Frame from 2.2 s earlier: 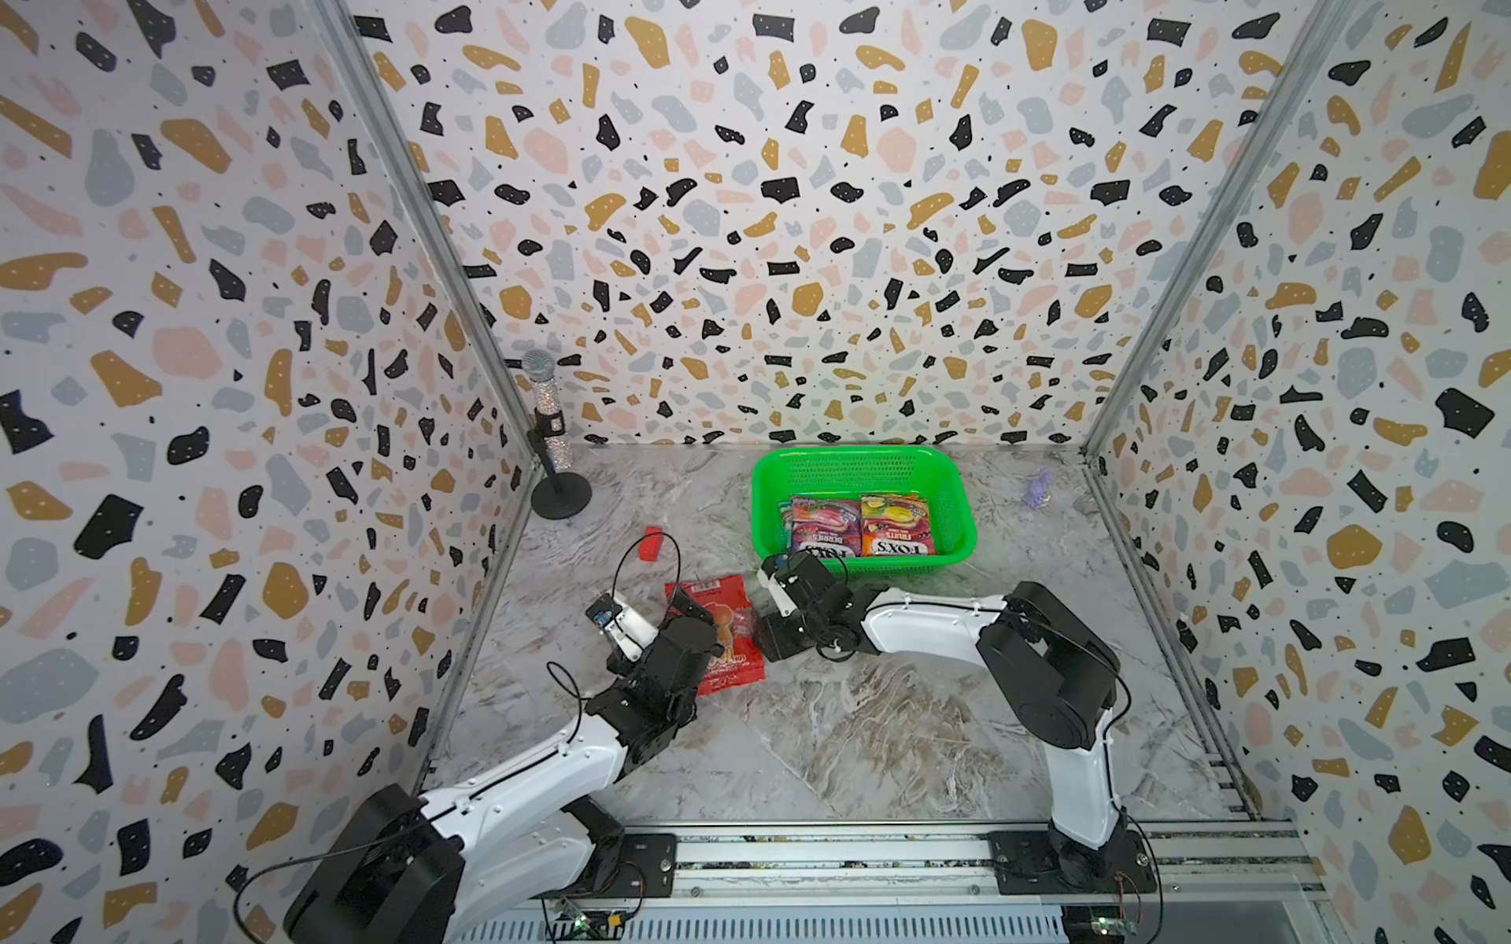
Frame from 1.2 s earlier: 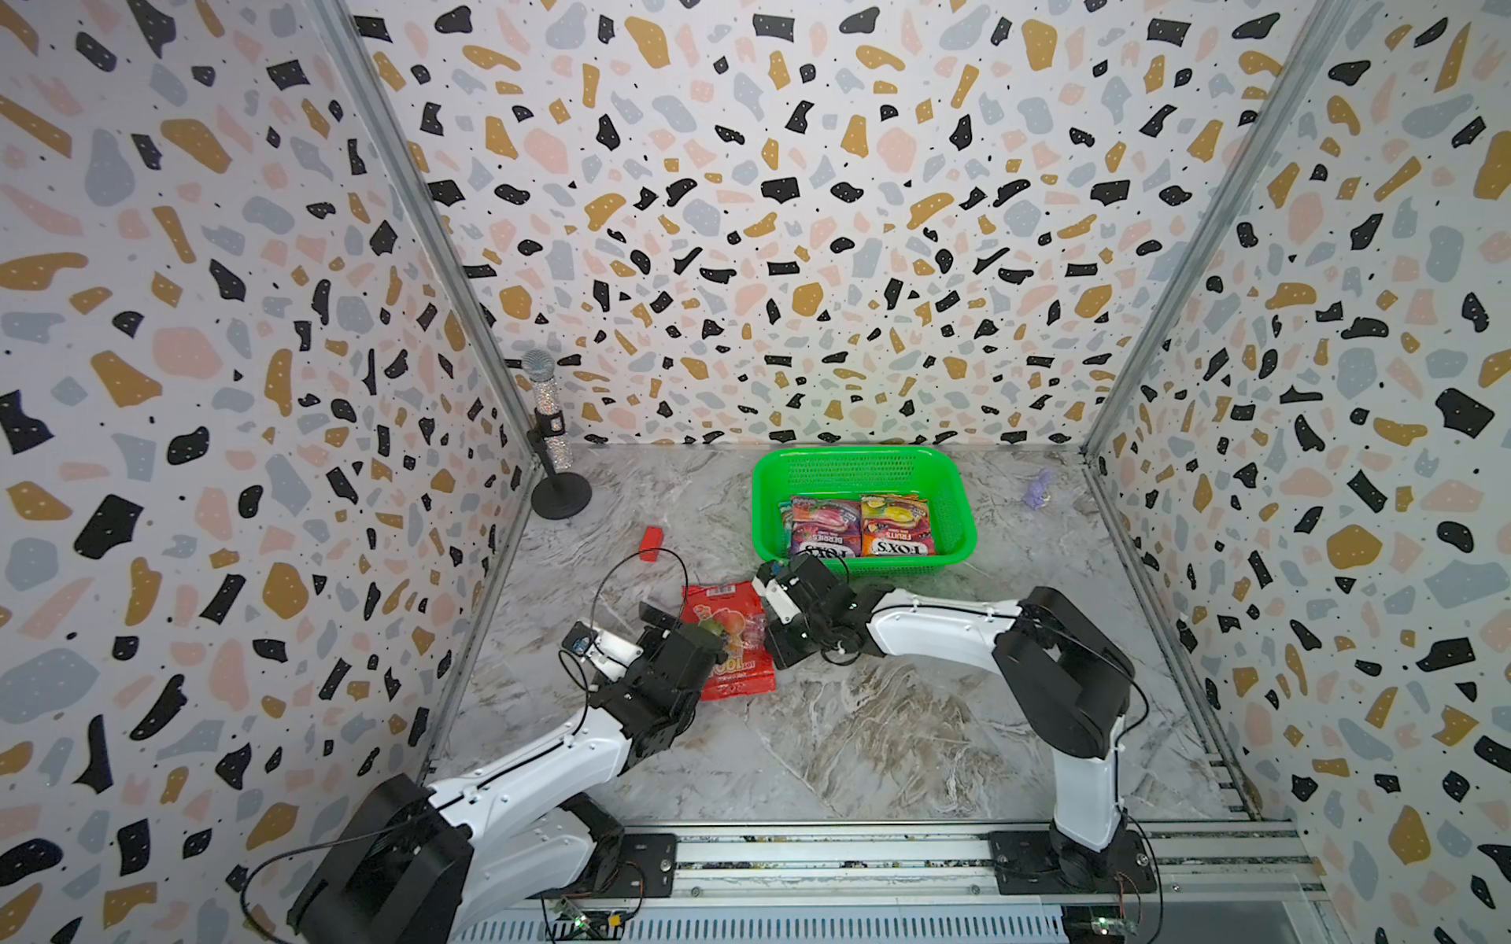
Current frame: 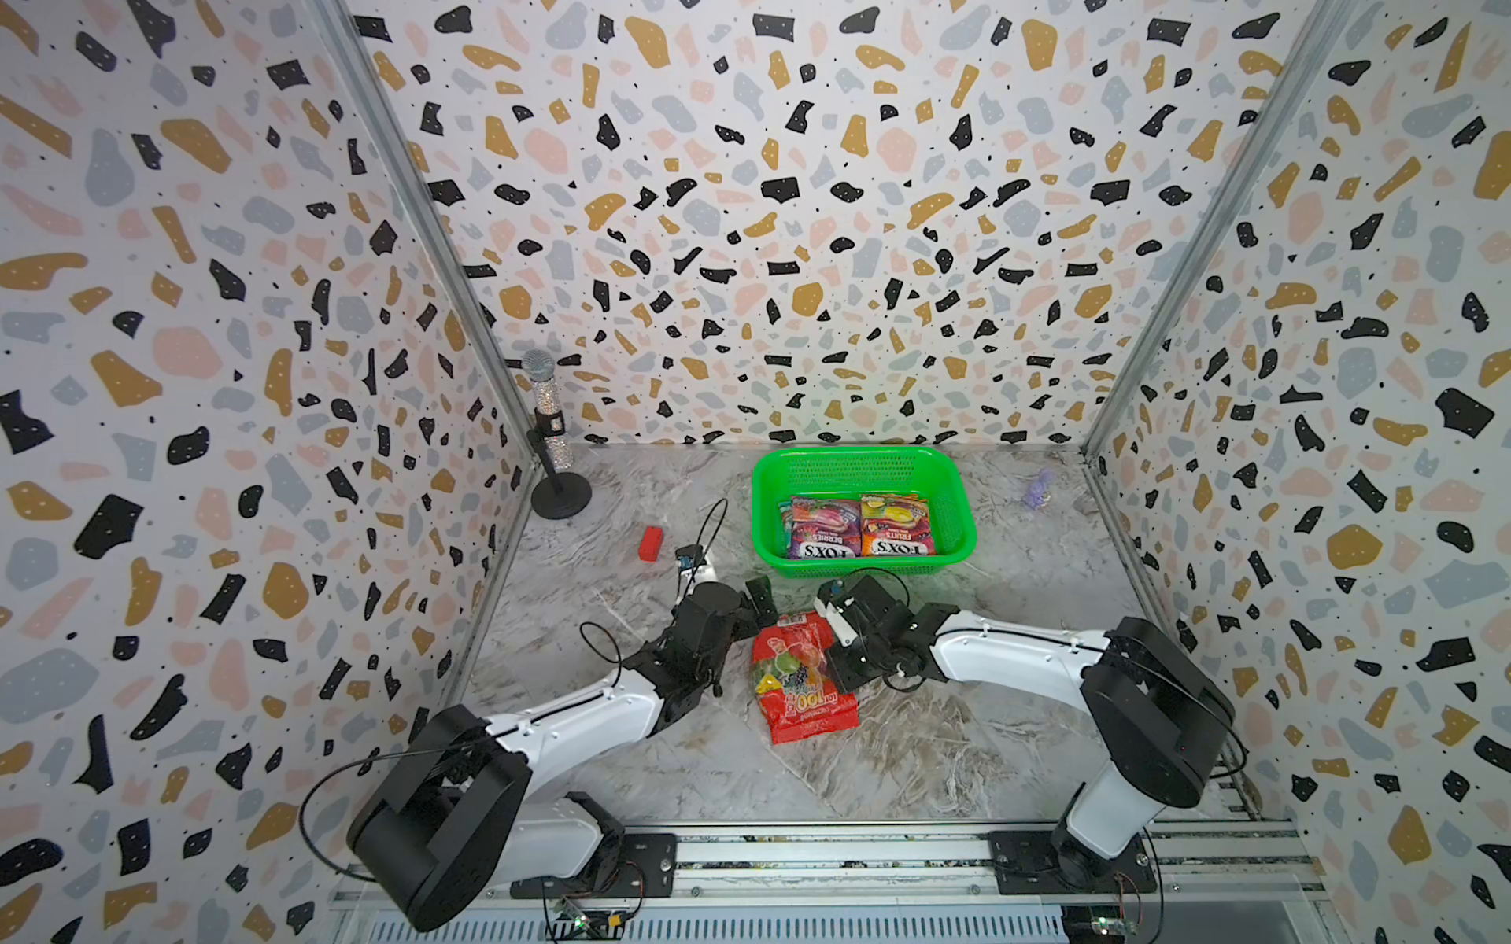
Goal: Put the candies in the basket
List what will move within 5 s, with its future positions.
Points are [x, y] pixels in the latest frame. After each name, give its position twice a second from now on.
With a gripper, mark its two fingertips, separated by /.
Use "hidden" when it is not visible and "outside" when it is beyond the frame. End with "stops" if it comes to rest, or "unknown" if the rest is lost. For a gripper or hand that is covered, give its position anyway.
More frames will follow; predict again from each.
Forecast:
red candy bag: [803, 677] [895, 585] [923, 512] [850, 486] [831, 497] [823, 513] stops
robot's left gripper: [715, 594]/[766, 578] [715, 594]/[766, 578] [715, 594]/[766, 578] [681, 608]/[728, 579] stops
robot's right gripper: [831, 666]/[831, 666] [901, 586]/[902, 585] [938, 494]/[940, 493] [860, 451]/[861, 451] [847, 490]/[848, 490] [842, 514]/[844, 514] [828, 518]/[843, 519] [815, 489]/[844, 491] [795, 522]/[821, 523] [850, 505]/[884, 500] [945, 584]/[992, 568]

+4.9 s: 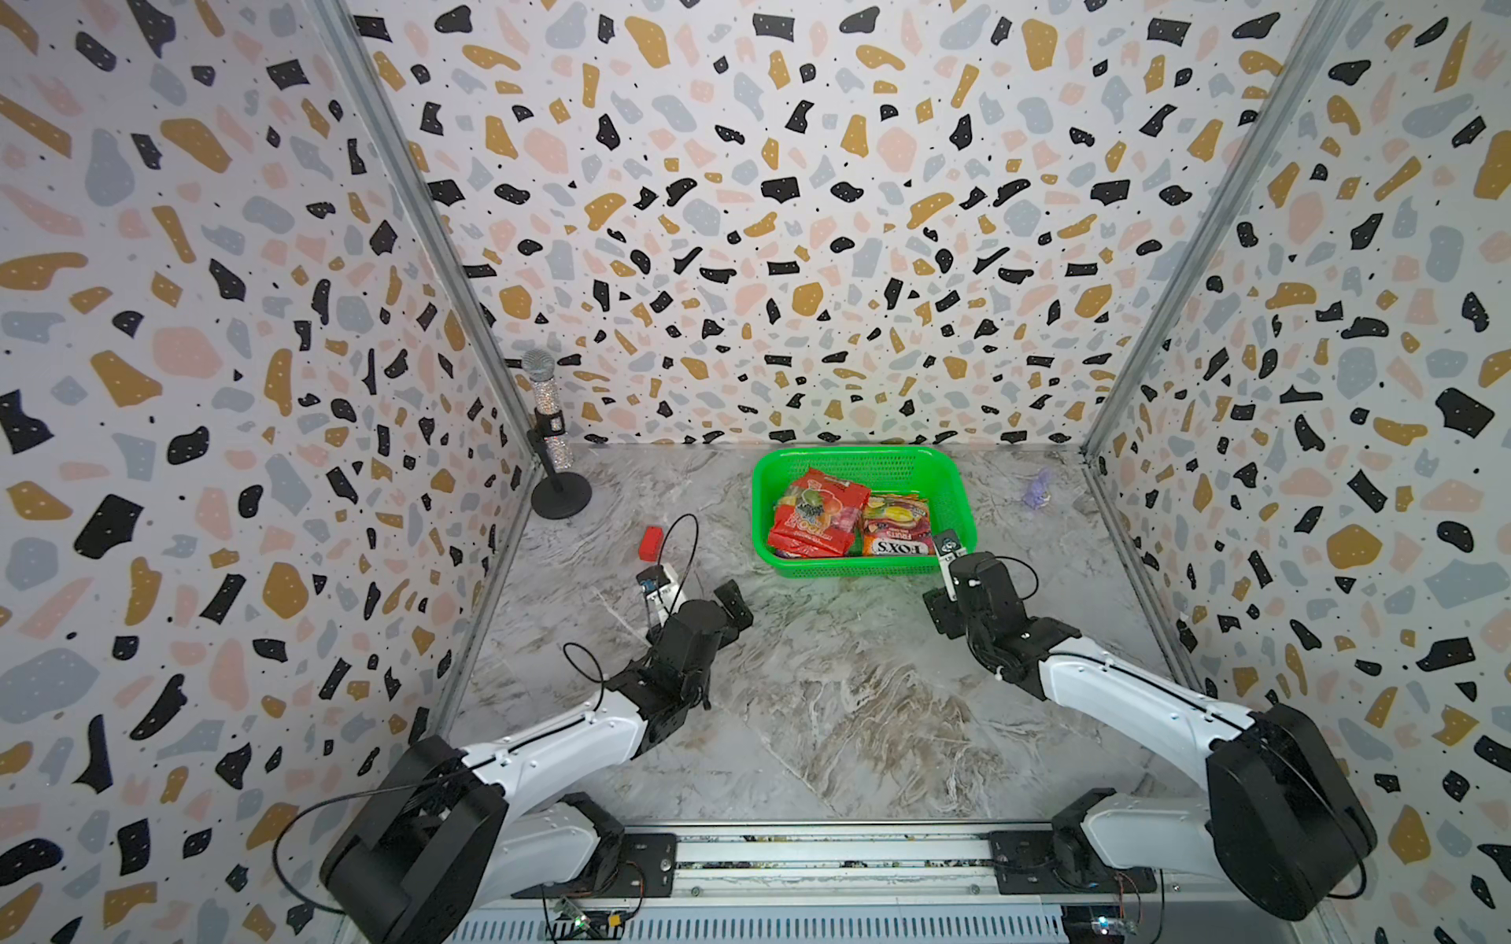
robot's left gripper: [686, 610]/[733, 582] [686, 610]/[732, 582] [686, 610]/[732, 582] [685, 604]/[734, 579] [672, 574]/[735, 574] [634, 583]/[694, 594] [597, 585]/[656, 585] stops
robot's right gripper: [936, 589]/[981, 574] [973, 565]/[1025, 551] [977, 592]/[1024, 580] [1009, 597]/[1070, 602] [999, 586]/[1059, 587] stops

